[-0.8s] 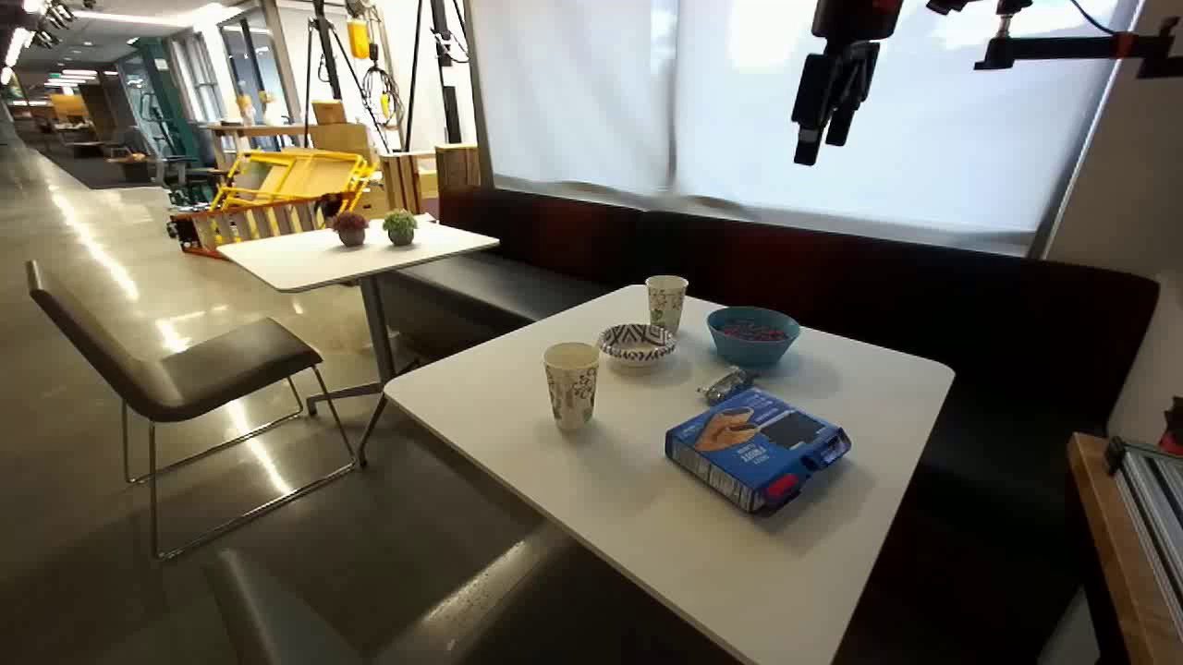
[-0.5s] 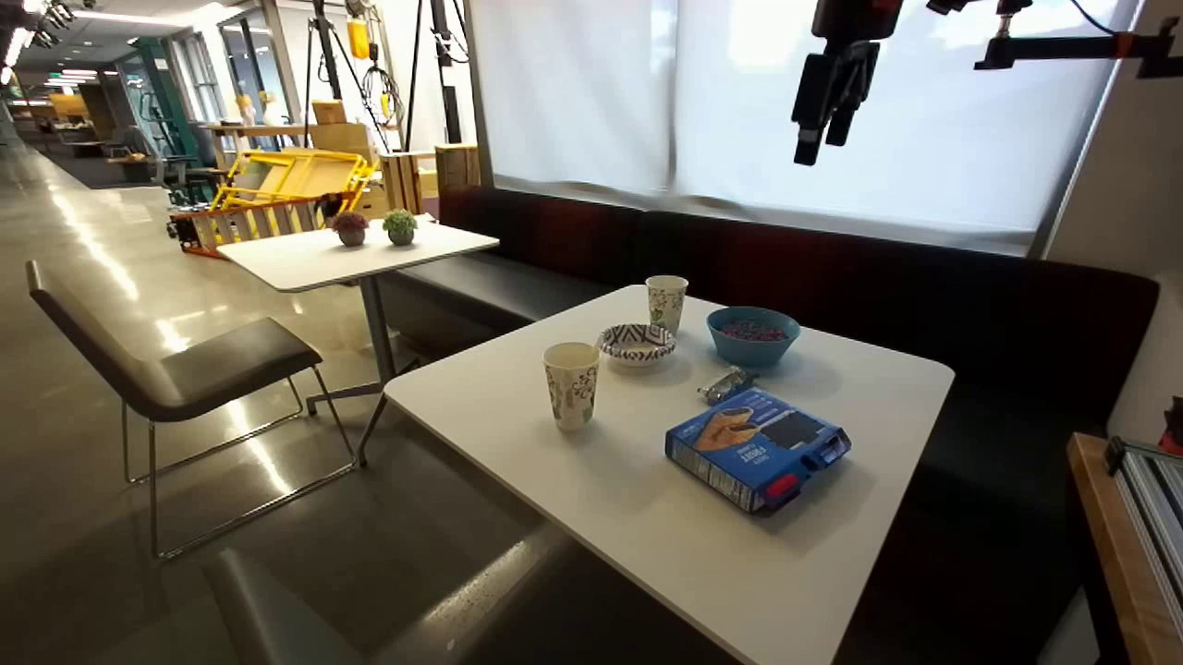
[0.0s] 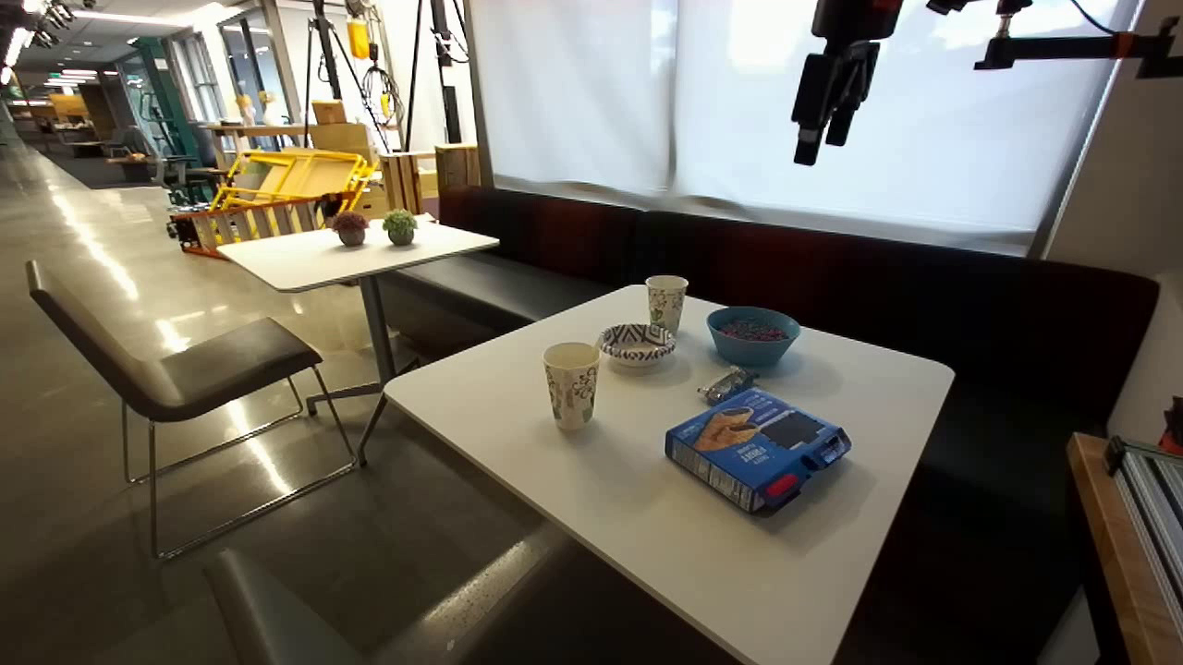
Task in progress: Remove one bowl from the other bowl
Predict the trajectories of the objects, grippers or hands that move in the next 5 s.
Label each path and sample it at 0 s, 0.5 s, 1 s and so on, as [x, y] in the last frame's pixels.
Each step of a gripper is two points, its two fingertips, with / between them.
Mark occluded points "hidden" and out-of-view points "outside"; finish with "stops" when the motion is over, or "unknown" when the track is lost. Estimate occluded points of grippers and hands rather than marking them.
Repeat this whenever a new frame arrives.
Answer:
gripper: [833, 145]/[806, 164] [808, 178]/[762, 195] [745, 235]/[713, 261] [713, 259]/[695, 287] [711, 259]/[693, 287] [688, 294]/[678, 318] [665, 312]/[667, 336] [650, 318]/[658, 342] [648, 319]/[658, 343] [640, 324]/[656, 347] [638, 340]/[651, 357]

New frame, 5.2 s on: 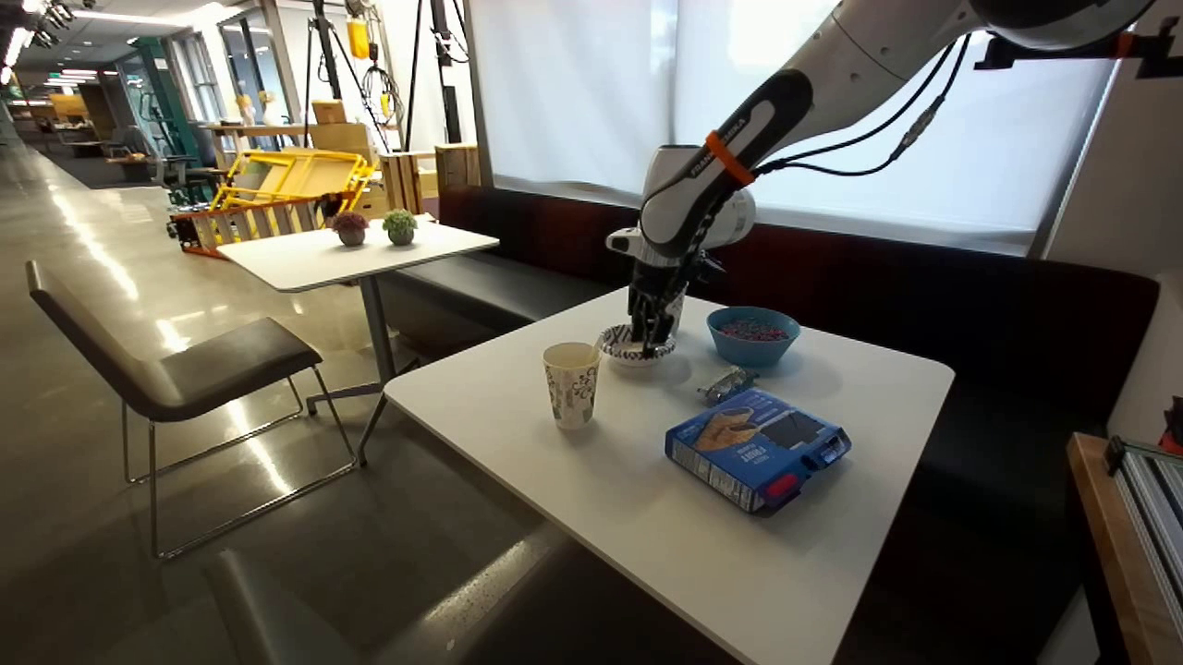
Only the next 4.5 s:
patterned paper bowl: [636, 344] [636, 344] [636, 344] [633, 344] [626, 344] [615, 333] [585, 315] [547, 319] [528, 342] [532, 356]
gripper: [637, 342]/[649, 357] [640, 350]/[648, 360] [642, 352]/[646, 358] [645, 356]/[649, 360] [637, 348]/[639, 349] [631, 333]/[632, 334] [603, 310]/[604, 311] [565, 320]/[567, 321] [557, 352]/[558, 353] [562, 353]/[578, 366]

